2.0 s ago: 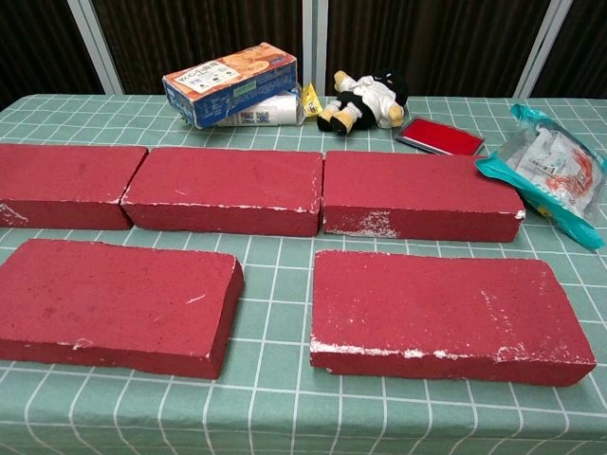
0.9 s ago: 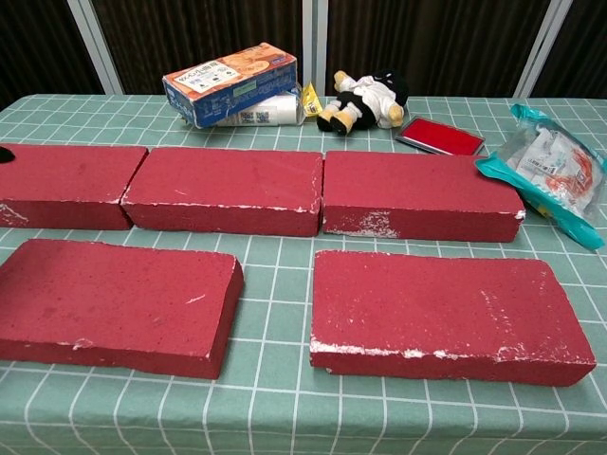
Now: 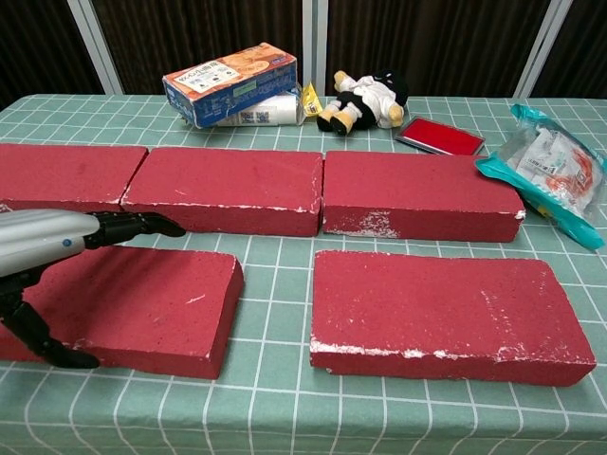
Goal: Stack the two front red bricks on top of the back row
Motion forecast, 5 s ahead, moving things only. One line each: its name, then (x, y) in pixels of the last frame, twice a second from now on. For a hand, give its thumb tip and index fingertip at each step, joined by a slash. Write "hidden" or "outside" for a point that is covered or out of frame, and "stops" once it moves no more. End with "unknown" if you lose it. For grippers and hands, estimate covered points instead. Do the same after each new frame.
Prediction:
red brick: (106, 307) (106, 300) (105, 275) (104, 204) (124, 122) (122, 148) (120, 155) (121, 160) stops
left robot hand: (99, 363)/(186, 233) (112, 354)/(189, 237) (108, 329)/(186, 207) (102, 258)/(183, 134) (136, 162)/(196, 63) (135, 180)/(191, 98) (133, 188)/(192, 109) (134, 191)/(191, 113) stops

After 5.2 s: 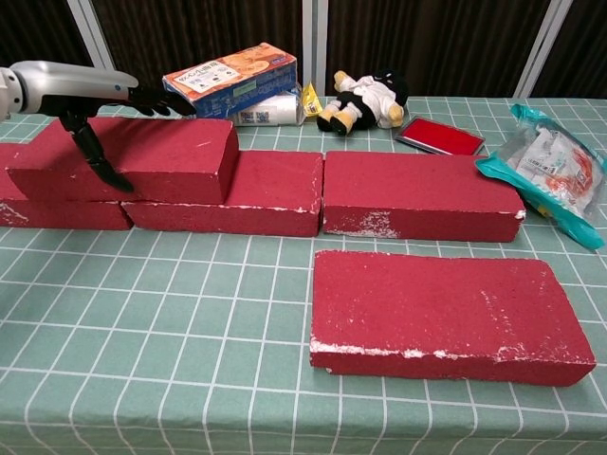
red brick with chipped white edge: (446, 317) (446, 317) (446, 317) (446, 317) (446, 317) (446, 317) (446, 317) (445, 304) (435, 241) (408, 156) (374, 142)
left robot hand: (134, 190)/(195, 112) (69, 160)/(139, 66) outside outside outside outside outside outside outside outside outside
right robot hand: outside outside outside (601, 265)/(565, 121) (555, 386)/(447, 232) (503, 381)/(421, 247) (482, 379)/(408, 250) (476, 364)/(410, 236) (466, 300)/(404, 176) (439, 204)/(376, 100) (401, 176)/(346, 94)

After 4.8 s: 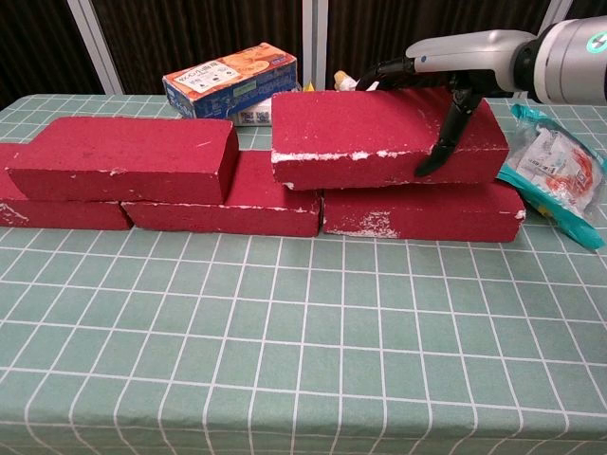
red brick: (124, 159) (124, 159) (124, 159) (124, 159) (124, 159) (121, 160) (116, 161) (113, 161) stops
red brick with chipped white edge: (387, 139) (347, 148) (336, 154) (330, 160) (328, 158) (326, 161) (323, 164) (319, 165) stops
right robot hand: (415, 173)/(356, 90) (373, 182)/(326, 101) (361, 186)/(318, 109) (355, 192)/(313, 115) (353, 190)/(312, 113) (350, 193)/(310, 117) (348, 196)/(307, 120) (344, 196)/(304, 120) (340, 195)/(302, 120) (339, 197)/(301, 120) (342, 197)/(301, 113)

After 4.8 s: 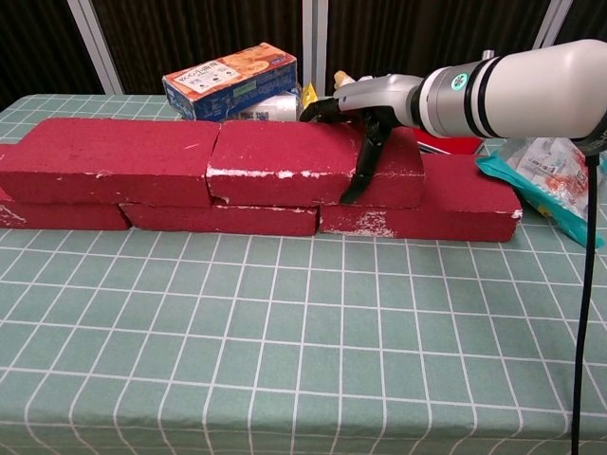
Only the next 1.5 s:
right robot hand: (340, 202)/(300, 119) (345, 189)/(302, 105) (385, 154)/(337, 55) outside

